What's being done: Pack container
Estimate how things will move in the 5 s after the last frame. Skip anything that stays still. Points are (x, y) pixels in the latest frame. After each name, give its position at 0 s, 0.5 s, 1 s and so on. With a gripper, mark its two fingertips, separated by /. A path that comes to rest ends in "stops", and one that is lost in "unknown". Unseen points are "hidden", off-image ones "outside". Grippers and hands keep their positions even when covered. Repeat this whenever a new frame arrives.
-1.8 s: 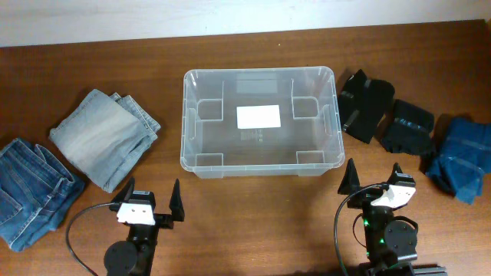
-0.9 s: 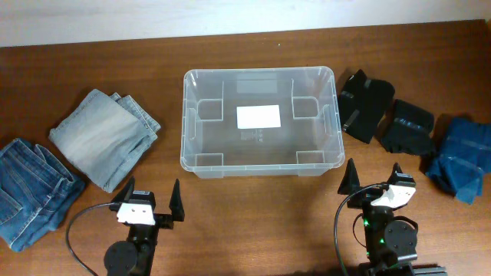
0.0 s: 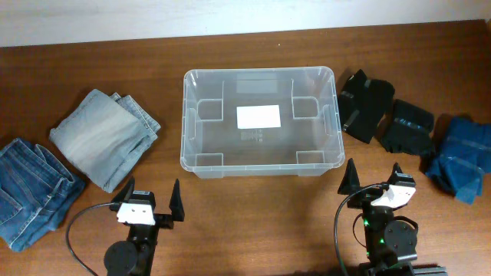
robot's right gripper: (352, 160)/(391, 165) (352, 160)/(391, 165) (352, 160)/(391, 165) (352, 160)/(391, 165) (352, 160)/(391, 165) (342, 163)/(380, 163) (363, 120)/(404, 129) (397, 55)/(430, 75) (404, 74)/(430, 96) (379, 89)/(407, 105) (362, 92)/(388, 105)

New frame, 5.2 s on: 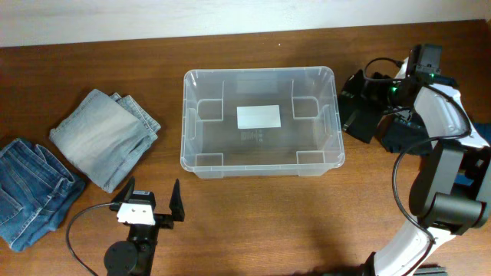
large black taped garment bundle: (365, 105) (365, 105) (364, 106) (363, 107) (384, 72) (311, 80) (231, 108) (224, 119) (224, 124) (224, 130) (224, 132)
robot's right gripper: (364, 91)/(390, 107) (363, 92)/(390, 110) (356, 104)/(374, 118) (368, 107)/(369, 108) (393, 72)/(394, 73) (332, 77)/(333, 77) (233, 109)/(236, 109) (225, 117)/(227, 118) (225, 123)/(227, 123) (225, 129)/(227, 130) (221, 129)/(230, 131)

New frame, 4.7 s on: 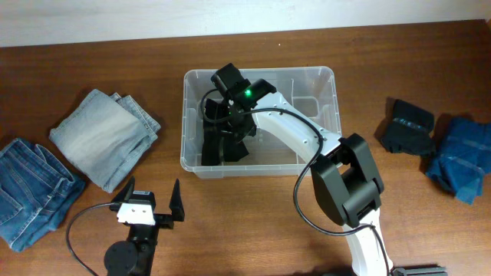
robot's right gripper: (224, 129)/(227, 130) (215, 129)/(234, 132) (213, 134)/(243, 132) (229, 115)/(263, 107) (376, 67)/(420, 79) outside (489, 127)/outside (476, 134)/outside outside (465, 144)/(483, 164) (461, 148)/(474, 164)

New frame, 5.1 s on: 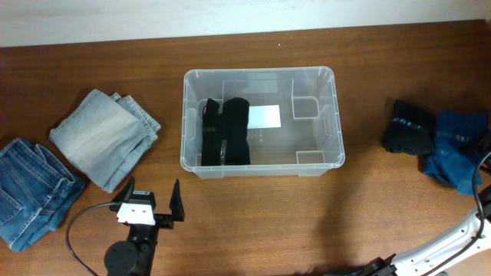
blue taped garment bundle: (458, 150) (460, 150) (486, 129) (392, 87) (290, 88) (279, 100) (271, 111) (271, 117) (271, 121) (273, 125) (275, 126)
robot's right gripper: (461, 148)/(470, 161) (466, 152)/(467, 153) outside (385, 82)/(387, 82) (292, 86)/(294, 86) (274, 103)/(275, 103) (271, 106)/(273, 107) (271, 117)/(273, 118) (272, 120)/(274, 121) (261, 124)/(287, 124) (268, 125)/(299, 116)

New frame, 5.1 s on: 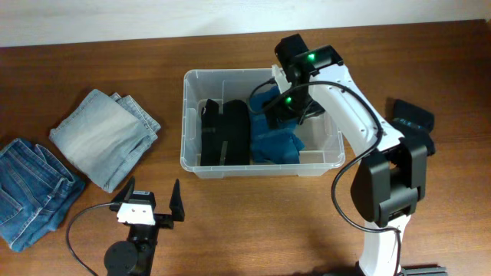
robot's right gripper: (273, 126)/(304, 116) (295, 121)/(298, 120) (294, 134)/(297, 133) (284, 138)/(287, 137) (299, 135)/(302, 133) (296, 117)/(299, 116) (290, 117)/(293, 116) (308, 87)/(319, 86) (430, 87)/(450, 96) (449, 115)/(472, 132) (416, 128)/(435, 141)

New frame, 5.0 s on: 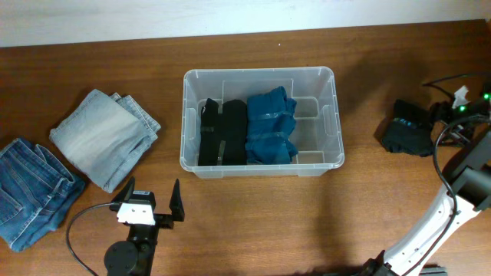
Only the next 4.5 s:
small black taped garment bundle: (408, 129) (408, 129) (408, 128) (388, 101) (343, 89) (313, 109) (312, 124) (311, 129) stops
robot's right gripper: (416, 128)/(435, 141) (407, 136)/(416, 142) (409, 136)/(411, 137) (421, 94)/(422, 94) (339, 96)/(341, 96) (315, 115)/(317, 115) (312, 130)/(314, 130) (297, 132)/(313, 129) (298, 132)/(325, 125) (313, 116)/(316, 115)

